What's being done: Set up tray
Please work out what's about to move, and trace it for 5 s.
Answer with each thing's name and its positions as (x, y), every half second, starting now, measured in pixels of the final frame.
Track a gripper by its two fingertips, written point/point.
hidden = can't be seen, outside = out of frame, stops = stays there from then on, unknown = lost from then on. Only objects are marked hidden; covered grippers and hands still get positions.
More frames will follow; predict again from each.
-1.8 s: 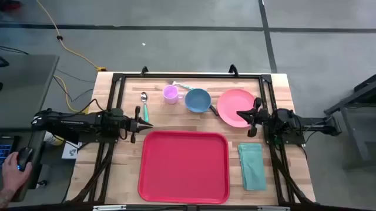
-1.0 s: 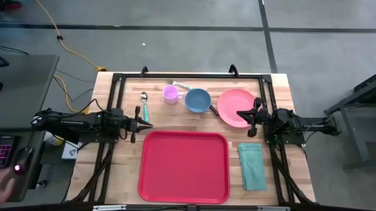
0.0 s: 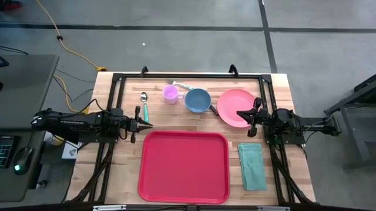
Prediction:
robot's left gripper: (153, 125)/(152, 128) (153, 123)/(153, 125) (153, 124)/(153, 126) (151, 111)/(152, 113) (147, 99)/(147, 102) (145, 97)/(145, 99) (145, 98)/(146, 100) (146, 98)/(146, 100) (146, 99)/(147, 101) (147, 101)/(148, 104) (148, 105)/(149, 107)
robot's right gripper: (236, 113)/(236, 113) (236, 113)/(236, 113) (236, 113)/(236, 113) (239, 109)/(239, 109) (249, 100)/(249, 100) (260, 90)/(260, 90) (259, 88)/(259, 88) (252, 83)/(253, 82) (221, 78)/(225, 69) (194, 84)/(196, 76) (179, 94)/(181, 87)

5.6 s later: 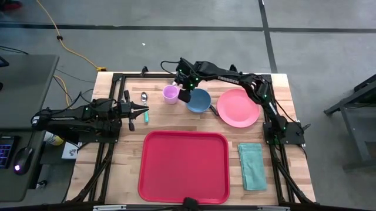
light purple mug: (172, 94) (172, 94) (172, 94) (172, 94) (172, 94) (166, 84) (184, 94) (203, 118) (210, 138) (213, 143) (213, 144)
robot's right gripper: (180, 96)/(182, 89) (179, 96)/(182, 90) (179, 101)/(181, 95) (179, 100)/(181, 94) (179, 97)/(179, 96) (175, 89)/(175, 88) (192, 90)/(192, 89) (217, 127)/(217, 126) (220, 147)/(221, 147) (220, 150)/(221, 149) (217, 153)/(221, 148)

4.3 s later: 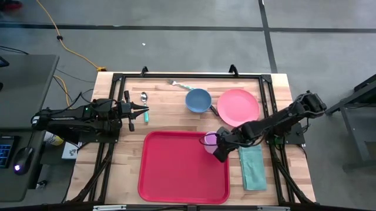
robot's right gripper: (220, 149)/(221, 148) (219, 151)/(222, 147) (217, 152)/(222, 146) (231, 116)/(238, 113) (263, 94)/(272, 92) (266, 90)/(274, 89) (260, 90)/(268, 89) (248, 97)/(254, 98) (243, 105)/(249, 106) (242, 103)/(249, 104) (247, 111)/(253, 113)

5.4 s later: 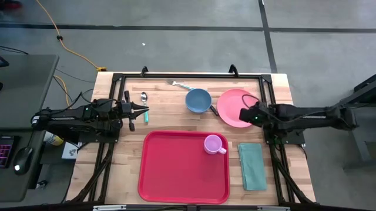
pink plate: (238, 108) (238, 108) (238, 108) (238, 108) (238, 108) (238, 108) (238, 108) (240, 105) (243, 103) (236, 98) (233, 88)
robot's right gripper: (242, 119)/(249, 121) (239, 128)/(246, 126) (240, 132)/(245, 126) (234, 133)/(237, 125) (234, 132)/(237, 124) (234, 127)/(237, 120) (234, 127)/(237, 120) (236, 123)/(237, 120) (237, 120)/(237, 120) (231, 109)/(231, 109) (231, 98)/(231, 98)

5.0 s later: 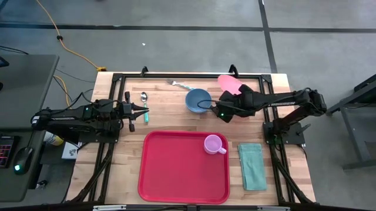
pink plate: (233, 88) (216, 79) (200, 101) (185, 124) (174, 144) (180, 151) (182, 158) stops
robot's left gripper: (148, 108)/(149, 111) (148, 108)/(149, 111) (148, 108)/(149, 111) (148, 108)/(149, 110) (148, 108)/(149, 110) (148, 108)/(149, 110) (148, 108)/(149, 110) (149, 113)/(149, 116) (149, 115)/(149, 117) (149, 118)/(149, 121) (149, 119)/(148, 122)
robot's right gripper: (231, 98)/(231, 98) (219, 88)/(219, 88) (204, 97)/(204, 97) (188, 130)/(188, 130) (173, 150)/(173, 150) (179, 166)/(179, 165) (183, 172)/(183, 172) (191, 161)/(191, 160) (206, 182)/(206, 182) (199, 186)/(202, 185) (190, 177)/(193, 175)

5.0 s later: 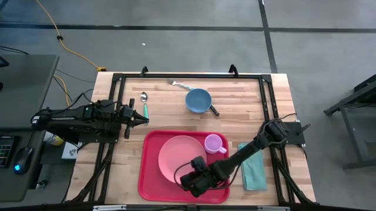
pink plate: (182, 159) (182, 159) (182, 159) (182, 159) (182, 159) (182, 159) (184, 164) (189, 170) (193, 172) stops
robot's right gripper: (190, 177)/(193, 175) (186, 166)/(186, 166) (183, 168)/(183, 168) (180, 163)/(180, 163) (185, 169)/(185, 169) (187, 176)/(187, 176) (189, 179)/(189, 179) (199, 191)/(199, 191) (202, 186)/(202, 186) (185, 171)/(185, 171) (187, 119)/(187, 119)

